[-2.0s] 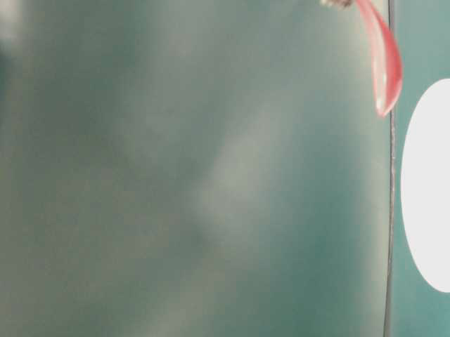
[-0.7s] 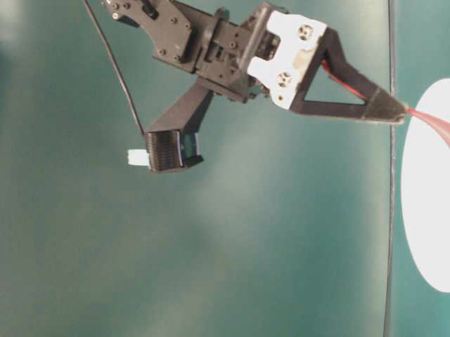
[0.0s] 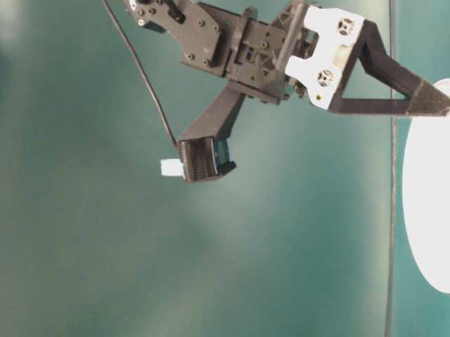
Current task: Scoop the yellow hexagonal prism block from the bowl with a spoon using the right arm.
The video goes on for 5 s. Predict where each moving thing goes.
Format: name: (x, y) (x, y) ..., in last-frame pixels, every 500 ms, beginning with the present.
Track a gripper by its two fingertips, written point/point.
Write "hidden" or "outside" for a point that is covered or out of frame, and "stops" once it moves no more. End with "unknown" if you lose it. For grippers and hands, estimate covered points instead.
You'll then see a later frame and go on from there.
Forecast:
red plastic spoon: hidden hidden (437, 140) (410, 159) (347, 136) (359, 104) (372, 74) (403, 78) (438, 95) (445, 113) (445, 136)
robot's right gripper: outside/(436, 97) outside/(440, 126) (444, 168)/(428, 160) (388, 175)/(377, 168) (321, 128)/(318, 127) (332, 106)/(327, 107) (341, 63)/(336, 68) (385, 82)/(375, 83) (430, 103)/(415, 102) (434, 119)/(417, 117) (439, 147)/(423, 141)

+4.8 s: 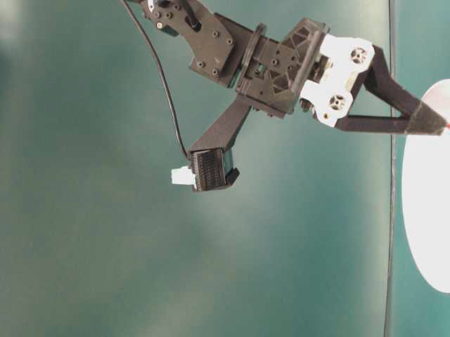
red plastic spoon: (448, 126) (441, 156) (434, 181) (431, 183) (420, 187) (402, 183) (385, 163) (369, 137) (356, 121) (351, 118) (350, 119)
yellow hexagonal prism block: hidden hidden (449, 238) (446, 239) (434, 242) (411, 236) (391, 218) (375, 194) (362, 180) (356, 179) (356, 179)
robot's right gripper: (439, 138)/(422, 133) (425, 170)/(410, 161) (416, 184)/(403, 174) (413, 185)/(400, 175) (397, 183)/(386, 173) (380, 175)/(371, 166) (362, 154)/(355, 147) (349, 124)/(344, 120) (331, 103)/(328, 102) (327, 106)/(325, 105) (328, 105)/(325, 104)

